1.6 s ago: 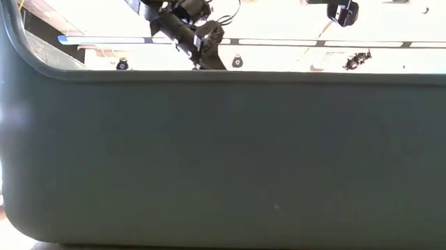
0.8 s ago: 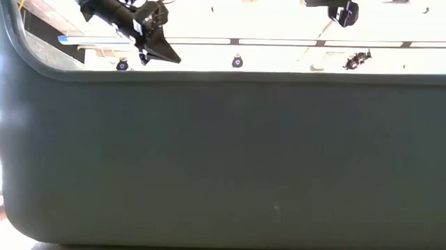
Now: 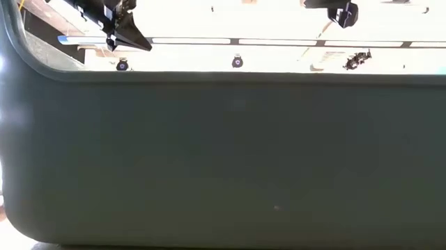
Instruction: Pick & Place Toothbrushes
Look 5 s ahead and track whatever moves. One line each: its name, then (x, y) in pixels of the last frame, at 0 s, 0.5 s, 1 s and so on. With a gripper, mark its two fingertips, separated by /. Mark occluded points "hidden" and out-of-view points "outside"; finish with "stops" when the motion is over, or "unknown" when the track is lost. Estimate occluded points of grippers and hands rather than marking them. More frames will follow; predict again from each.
left gripper: (152, 47)/(150, 51) (152, 48)/(149, 51) (151, 48)/(149, 51) (151, 48)/(149, 51) (151, 48)/(149, 51) (145, 53)/(143, 57) (132, 67)/(127, 70) (125, 75)/(118, 77) (122, 79)/(113, 81) (118, 85)/(107, 86) (118, 87)/(105, 88)

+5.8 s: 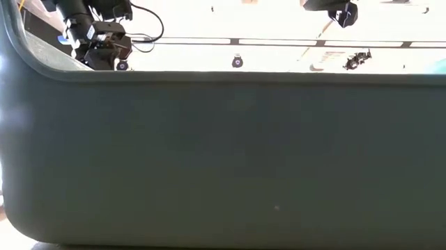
left gripper: (114, 87)/(102, 89) (113, 107)/(100, 108) (111, 126)/(98, 128) (111, 142)/(99, 144) (112, 153)/(104, 155) (112, 157)/(107, 159) (114, 153)/(110, 155) (130, 127)/(127, 128) (155, 92)/(152, 94) (171, 70)/(168, 73) (181, 53)/(178, 57)

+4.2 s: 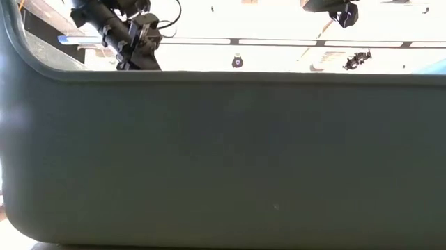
green toothbrush in clear wrapper: hidden hidden (185, 52) (194, 56) (208, 65) (213, 74) (214, 74) (215, 75) hidden hidden hidden
left gripper: (165, 79)/(162, 82) (175, 63)/(172, 66) (182, 55)/(179, 58) (188, 61)/(185, 64) (195, 72)/(192, 75) (196, 82)/(193, 85) (196, 82)/(192, 85) (196, 85)/(191, 87) (197, 98)/(185, 101) (191, 96)/(177, 98) (182, 90)/(168, 92)

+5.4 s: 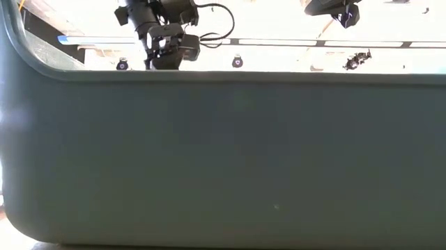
left gripper: (175, 85)/(160, 87) (153, 88)/(142, 89) (133, 106)/(122, 107) (121, 132)/(108, 133) (122, 139)/(109, 140) (126, 150)/(113, 152) (131, 157)/(119, 159) (136, 163)/(125, 165) (132, 164)/(126, 165) stops

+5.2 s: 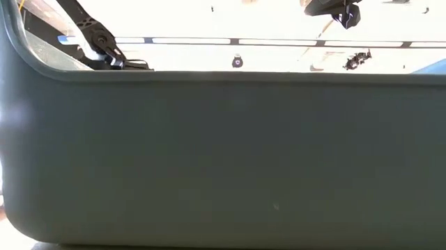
purple-bristled toothbrush in clear wrapper: hidden hidden (180, 55) (189, 25) hidden hidden hidden (222, 6) (191, 13) (171, 31) (171, 55)
left gripper: (129, 162)/(125, 164) (148, 105)/(145, 107) (174, 62)/(171, 68) (191, 24)/(189, 32) outside outside outside (256, 1)/(251, 23) (241, 6)/(234, 31) (221, 25)/(213, 50) (203, 51)/(196, 72)
right gripper: (305, 11)/(307, 15) (305, 12)/(307, 15) (305, 16)/(307, 19) (308, 22)/(310, 24) (308, 22)/(310, 24) (300, 24)/(303, 28) (295, 26)/(299, 30) (309, 11)/(311, 15) outside outside outside

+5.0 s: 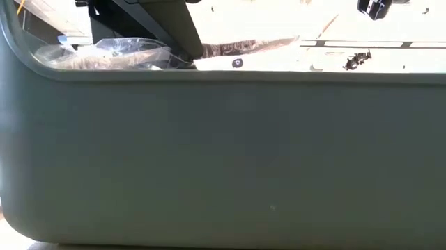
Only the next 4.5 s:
left gripper: (203, 51)/(196, 72) outside outside outside outside (181, 38)/(178, 42) (157, 33)/(154, 37) (117, 25)/(113, 29) (108, 20)/(105, 24) (107, 15)/(104, 20)
right gripper: outside outside outside outside outside outside outside (334, 9)/(336, 14) (338, 26)/(340, 30) (343, 48)/(346, 50)

